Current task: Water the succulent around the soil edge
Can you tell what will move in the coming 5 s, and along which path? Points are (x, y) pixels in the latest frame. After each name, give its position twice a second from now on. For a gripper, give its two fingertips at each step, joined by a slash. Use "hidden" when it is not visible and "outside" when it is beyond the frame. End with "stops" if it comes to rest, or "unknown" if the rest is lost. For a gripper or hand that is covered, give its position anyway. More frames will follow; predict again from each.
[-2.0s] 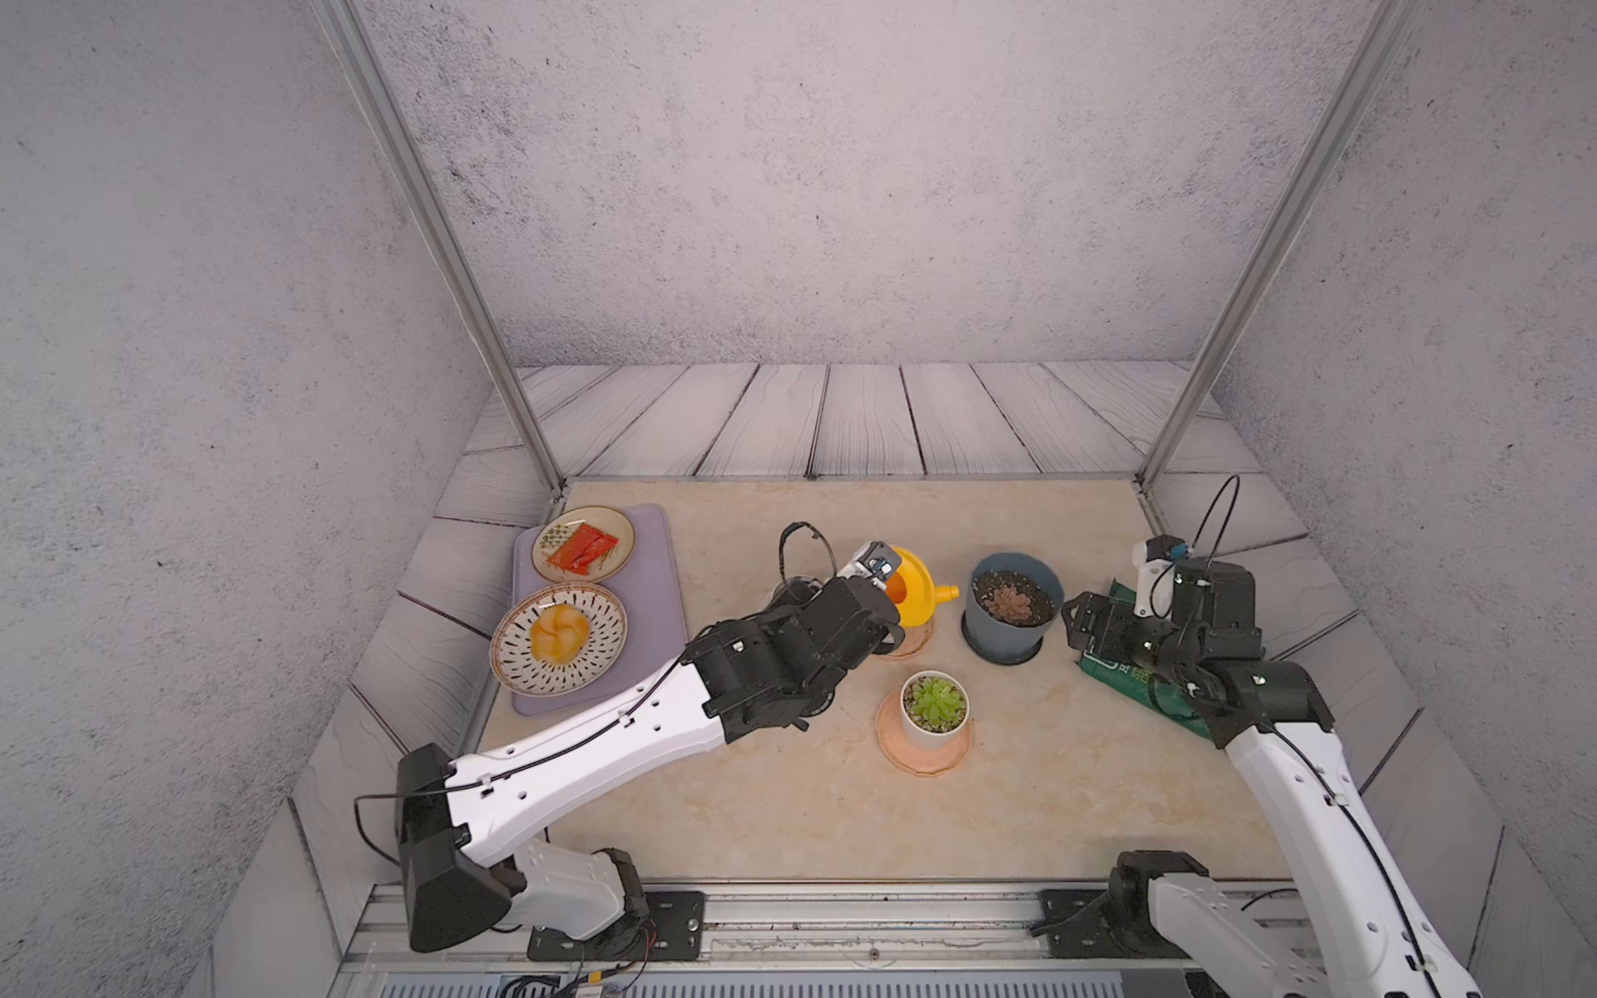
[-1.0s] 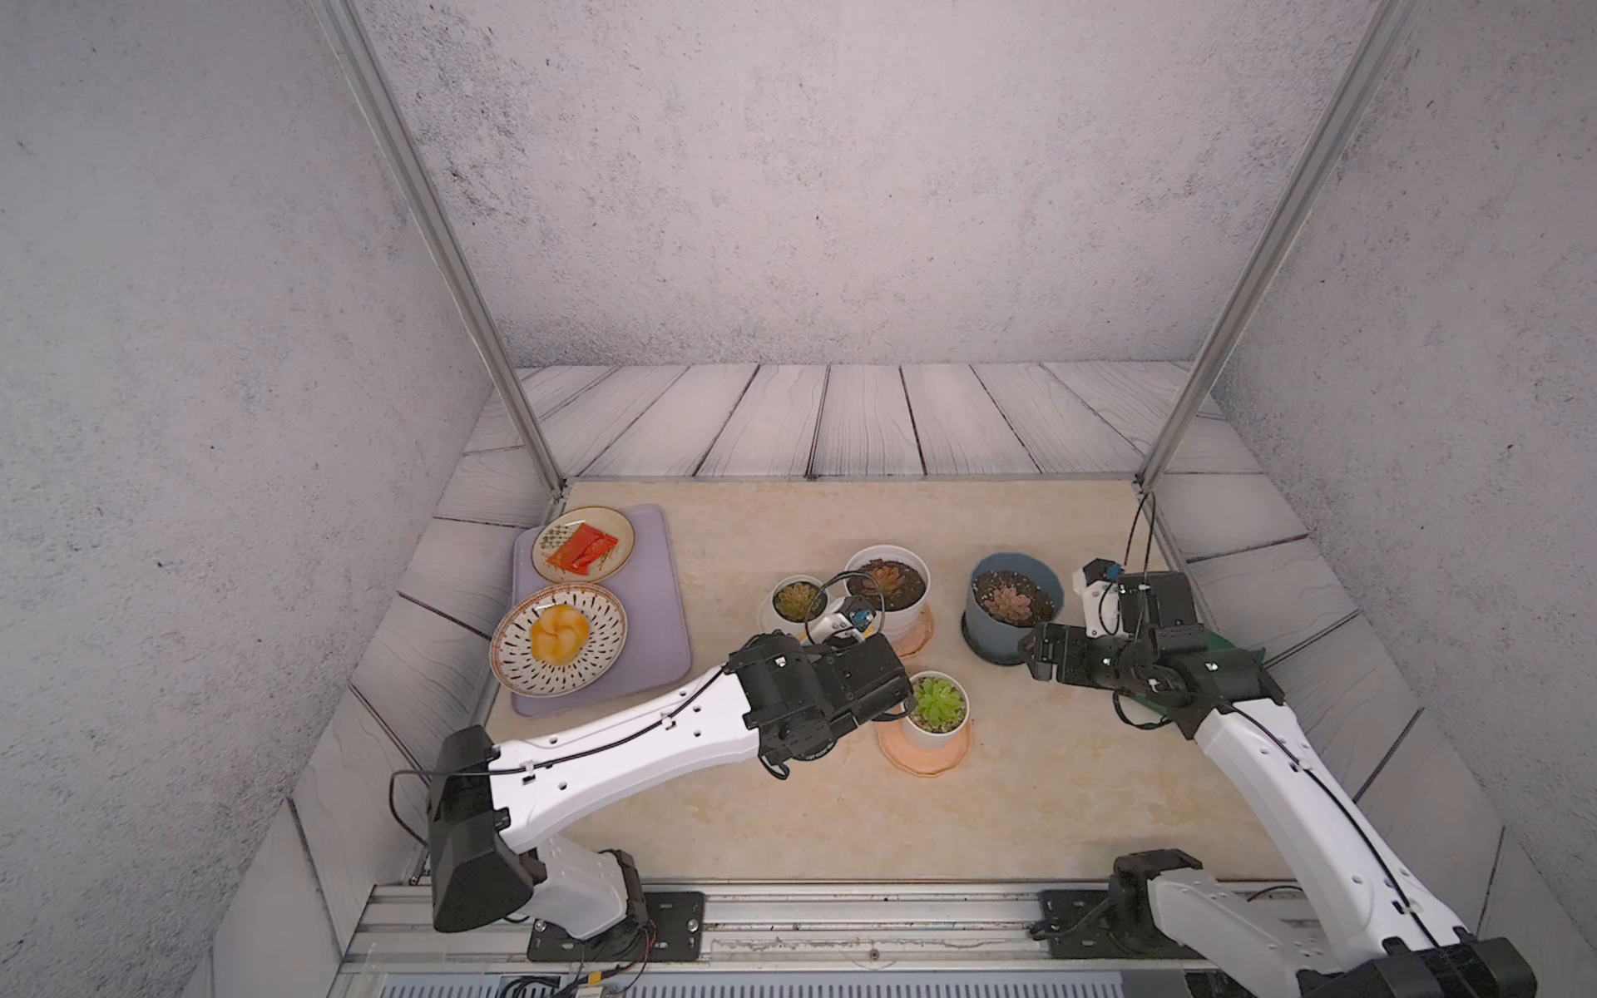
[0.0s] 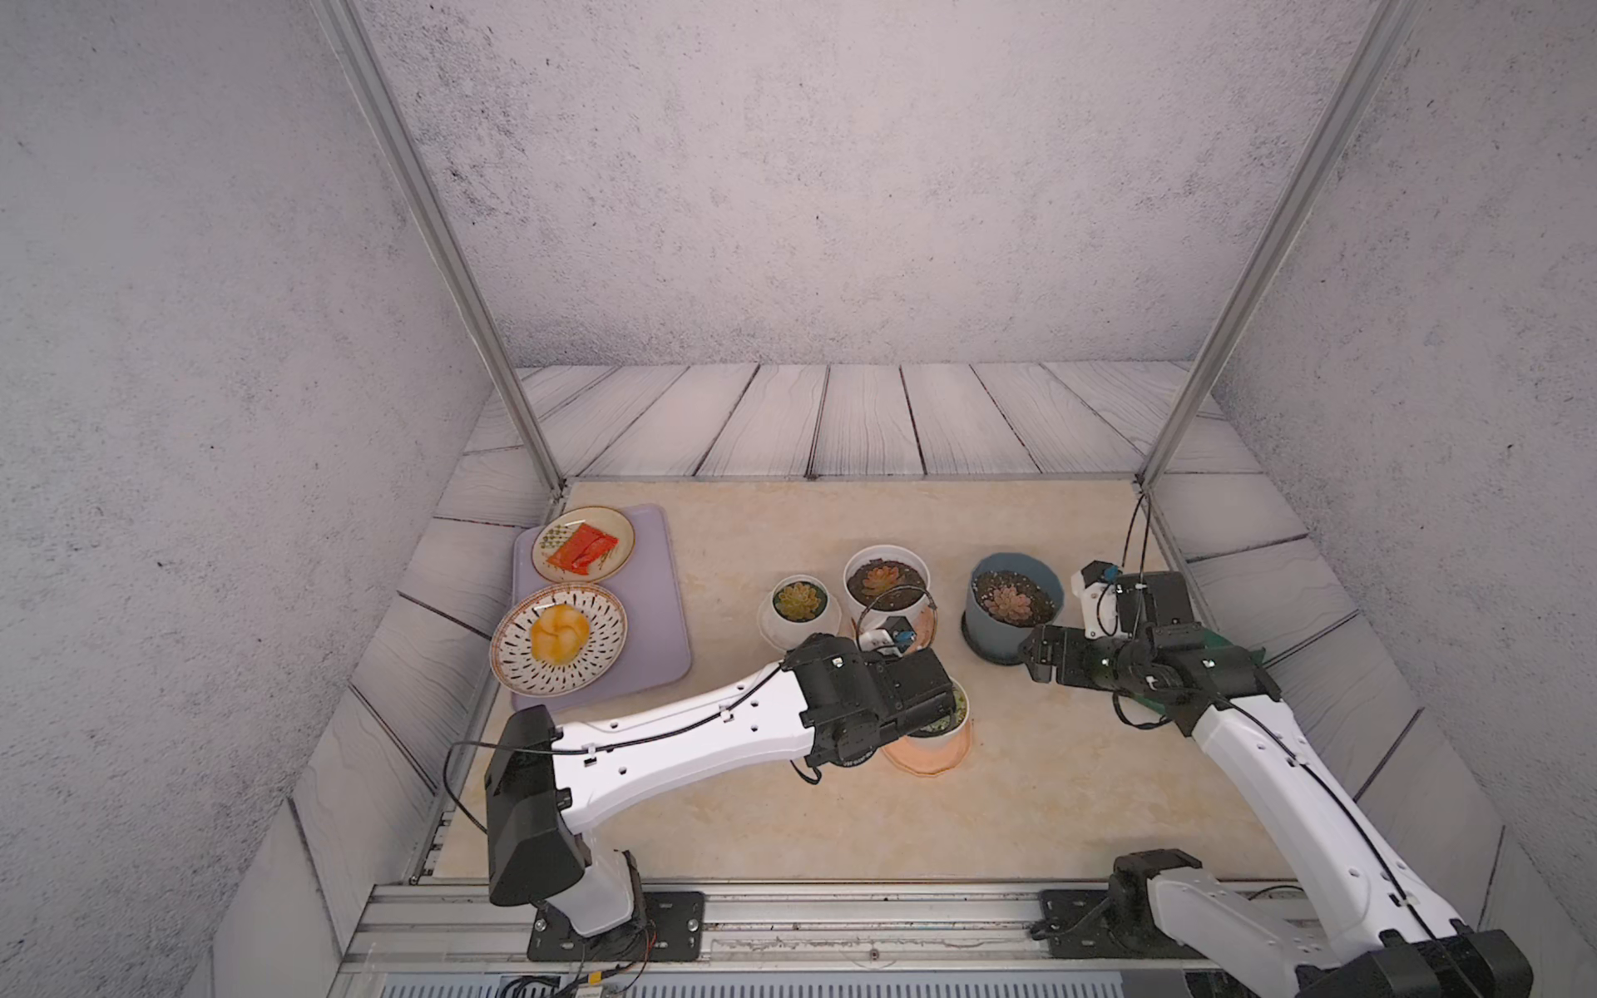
robot's left gripper: (803, 659)/(810, 670) (807, 663)/(814, 674) (807, 663)/(814, 675) (819, 668)/(825, 680) (841, 670)/(847, 683) (859, 665)/(865, 678) (872, 655)/(877, 668) (871, 638)/(876, 651) (859, 627)/(865, 639) (840, 631)/(846, 642) (831, 632)/(837, 644)

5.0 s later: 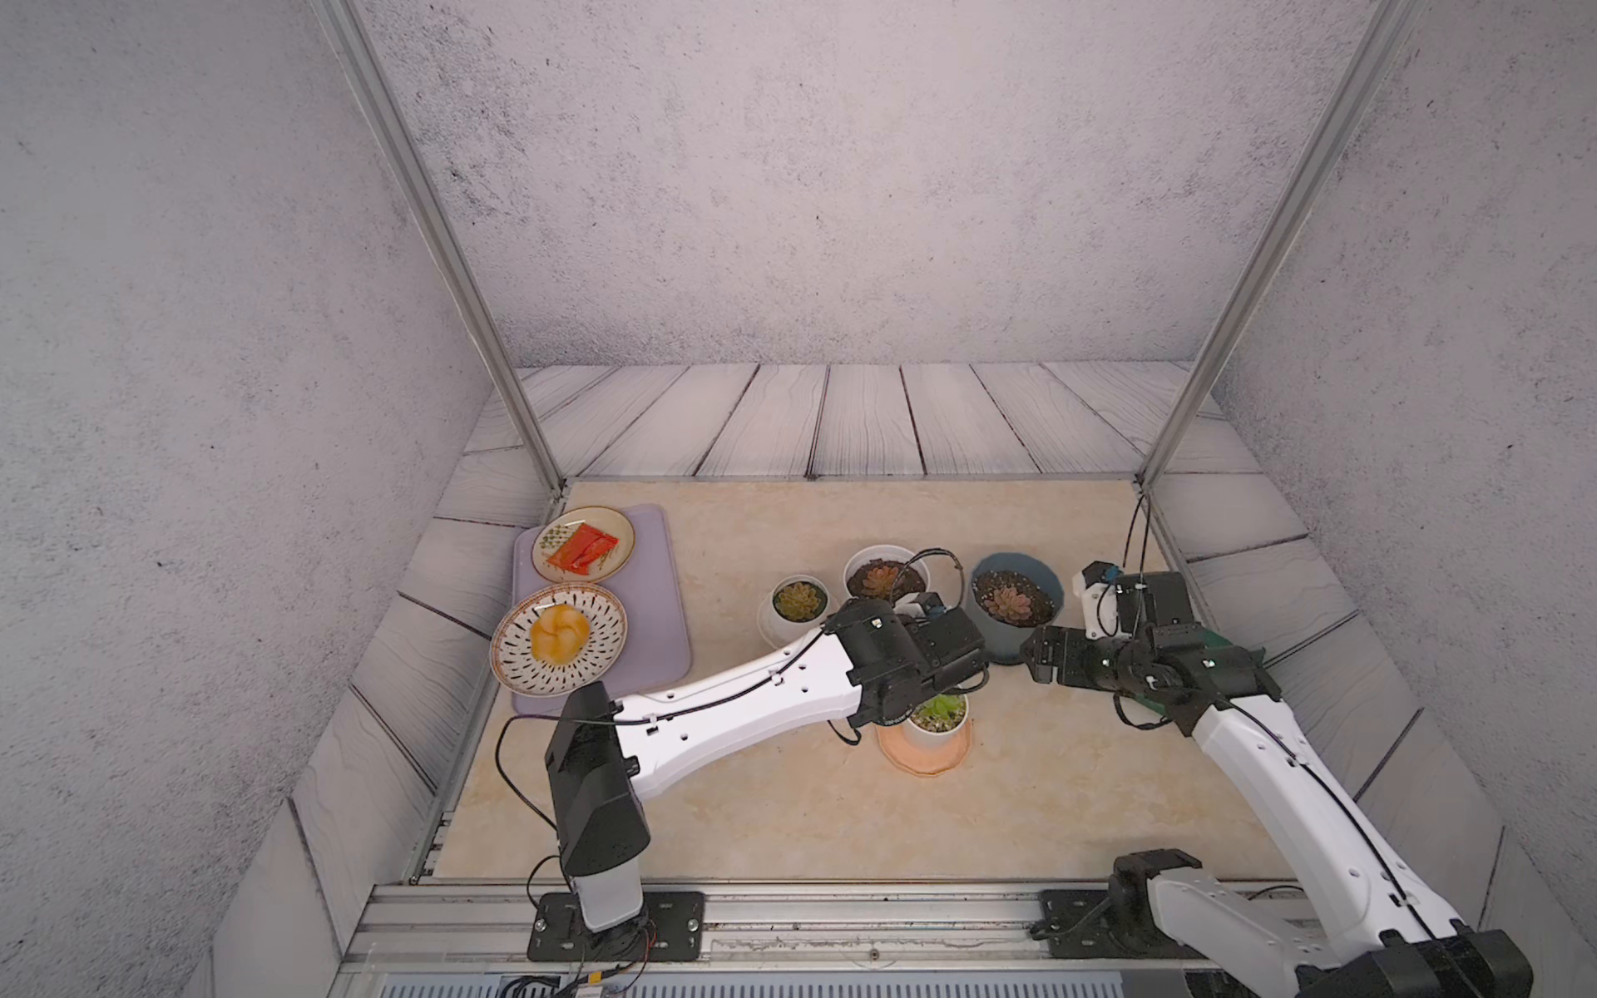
yellow watering can: hidden hidden hidden hidden hidden (881, 699) (852, 691) (820, 685) (810, 688) stops
robot's left gripper: (831, 632)/(837, 644) (816, 638)/(823, 649) (813, 652)/(820, 663) (810, 664)/(816, 676) (811, 682)/(819, 694) (810, 692)/(819, 704) (778, 685)/(790, 693) (756, 690)/(769, 696) (754, 698)/(766, 703) (740, 707)/(752, 710) (748, 722)/(760, 723)
robot's right gripper: (1018, 646)/(1076, 655) (1018, 646)/(1076, 655) (1018, 646)/(1076, 655) (1018, 646)/(1076, 655) (1016, 647)/(1073, 655) (1015, 647)/(1071, 655) (1012, 646)/(1067, 654) (995, 650)/(1047, 657) (992, 653)/(1044, 658) (1002, 653)/(1057, 659) (1005, 653)/(1061, 660)

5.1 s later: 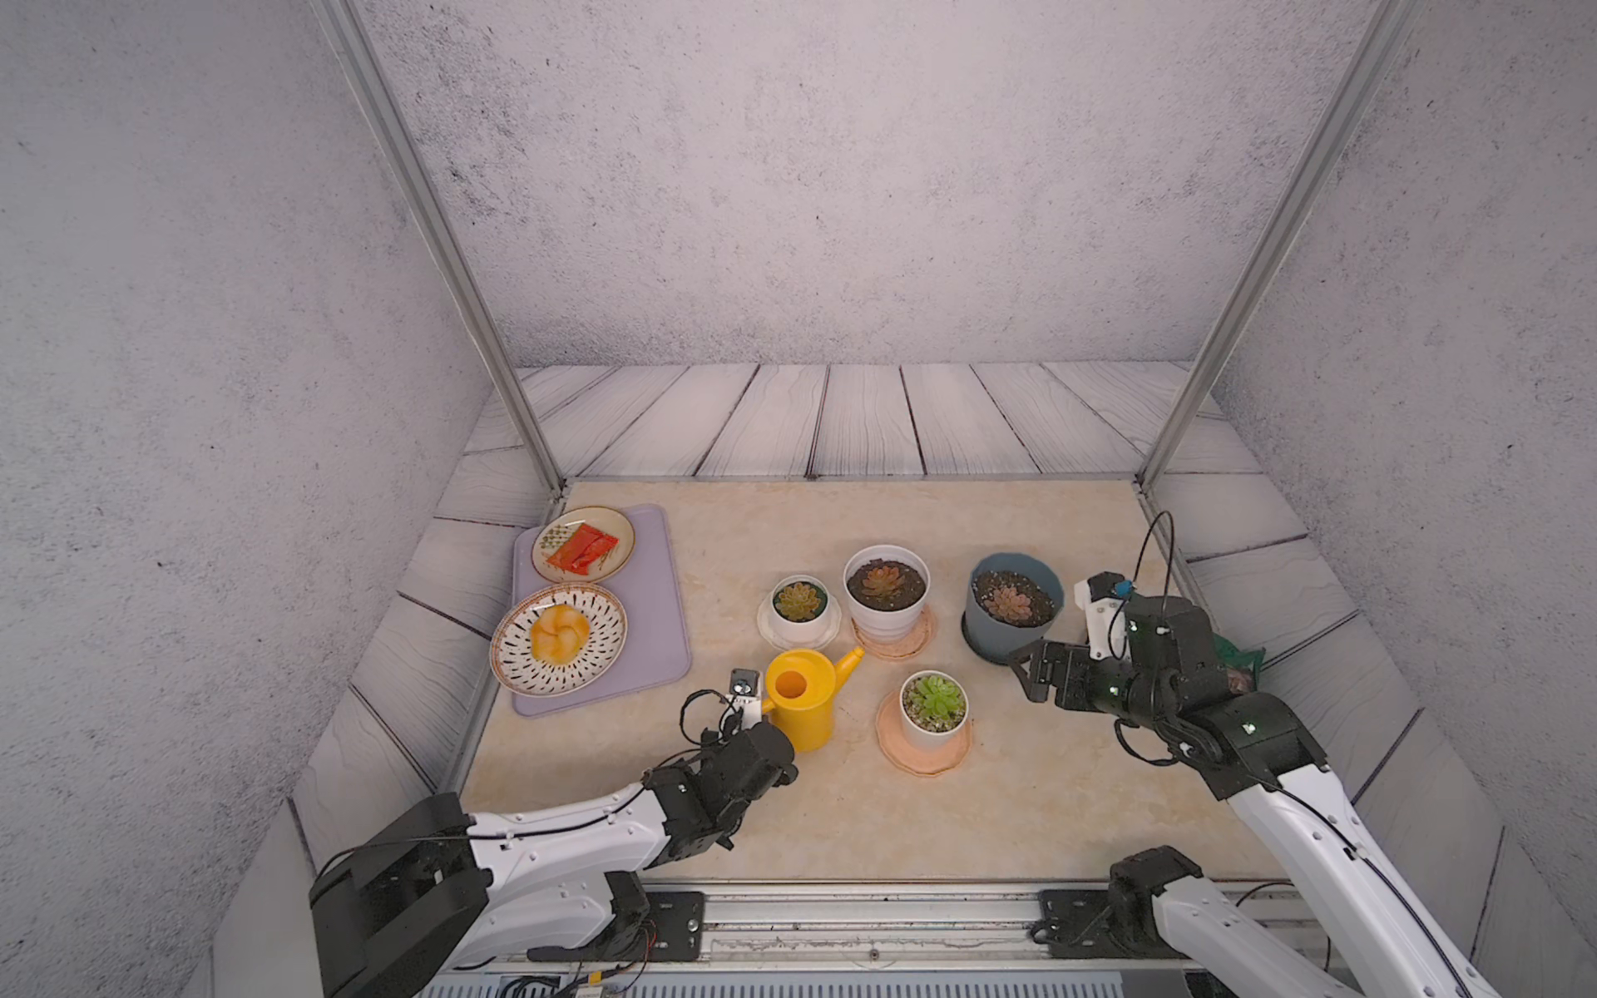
robot's left gripper: (752, 719)/(764, 721) (755, 723)/(782, 726) (768, 726)/(803, 732) (718, 707)/(787, 717) (641, 661)/(714, 656) (614, 628)/(682, 618) (602, 621)/(666, 612) (620, 609)/(683, 610) stops
robot's right gripper: (1006, 654)/(1063, 662) (1008, 654)/(1065, 662) (1010, 653)/(1068, 661) (1029, 640)/(1095, 652) (1062, 624)/(1135, 640) (1071, 625)/(1144, 640) (1108, 621)/(1179, 645) (1097, 614)/(1164, 636) (1084, 605)/(1149, 624) stops

